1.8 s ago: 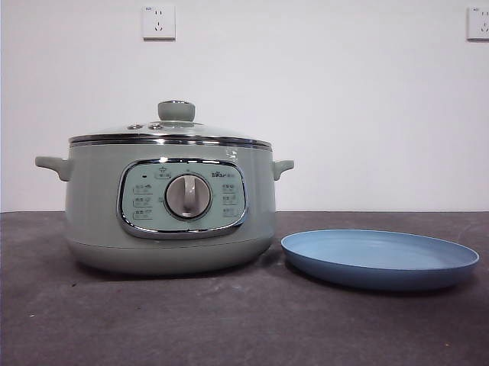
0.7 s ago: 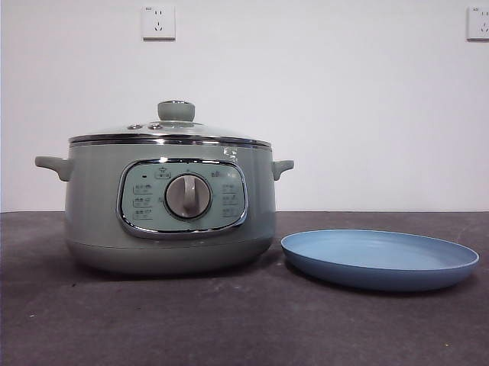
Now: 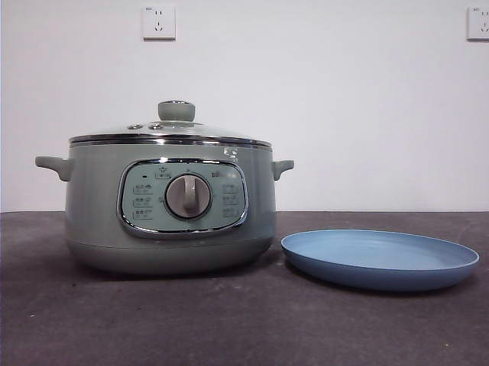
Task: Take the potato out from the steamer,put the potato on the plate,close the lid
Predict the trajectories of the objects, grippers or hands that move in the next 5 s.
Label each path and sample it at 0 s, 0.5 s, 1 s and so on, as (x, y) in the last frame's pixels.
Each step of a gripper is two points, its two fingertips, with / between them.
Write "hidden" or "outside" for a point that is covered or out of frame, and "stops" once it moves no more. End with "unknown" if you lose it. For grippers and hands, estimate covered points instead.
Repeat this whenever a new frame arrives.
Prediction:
glass lid with knob: (171, 131) (171, 131) (171, 131) (171, 131) (171, 131) (171, 131) (171, 131) (171, 131) (172, 131) (173, 123) (149, 73)
left gripper: outside outside (19, 7)/(54, 0) (106, 41)/(149, 7) (158, 89)/(201, 71) (161, 105)/(203, 90) (163, 120)/(205, 107) (163, 120)/(198, 111) (164, 120)/(194, 114) (165, 110)/(191, 107) (140, 53)/(166, 51)

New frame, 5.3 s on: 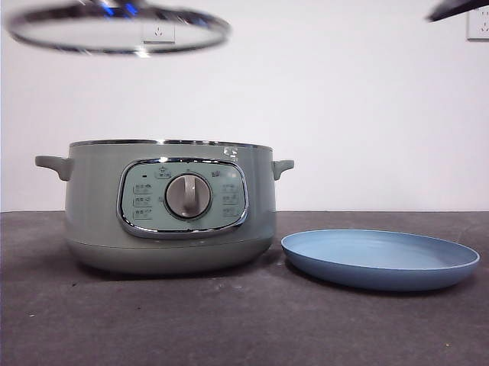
glass lid with knob: (119, 24) hidden hidden hidden hidden hidden hidden hidden (116, 21) (159, 107) (172, 124)
brown potato: hidden hidden hidden hidden hidden (303, 56) (380, 169) (374, 240) stops
left gripper: (111, 0)/(136, 0) outside outside outside outside outside outside outside outside (155, 86)/(181, 84) (166, 111)/(192, 108)
right gripper: (386, 0)/(429, 19) (240, 11)/(297, 65) (156, 92)/(220, 122) (139, 169)/(205, 177) (188, 105)/(246, 111) (272, 48)/(322, 50) (343, 164)/(402, 156) (339, 237)/(393, 231) (338, 230)/(407, 233) (357, 42)/(426, 63) outside

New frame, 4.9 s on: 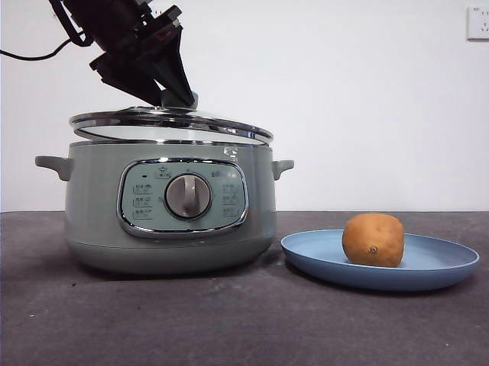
glass lid with knob: (172, 122) (173, 132) stops
left gripper: (166, 108)/(193, 105) (166, 120)/(192, 117) (163, 121)/(191, 116) (145, 94)/(189, 78) (131, 50)/(176, 26) outside outside outside outside outside outside

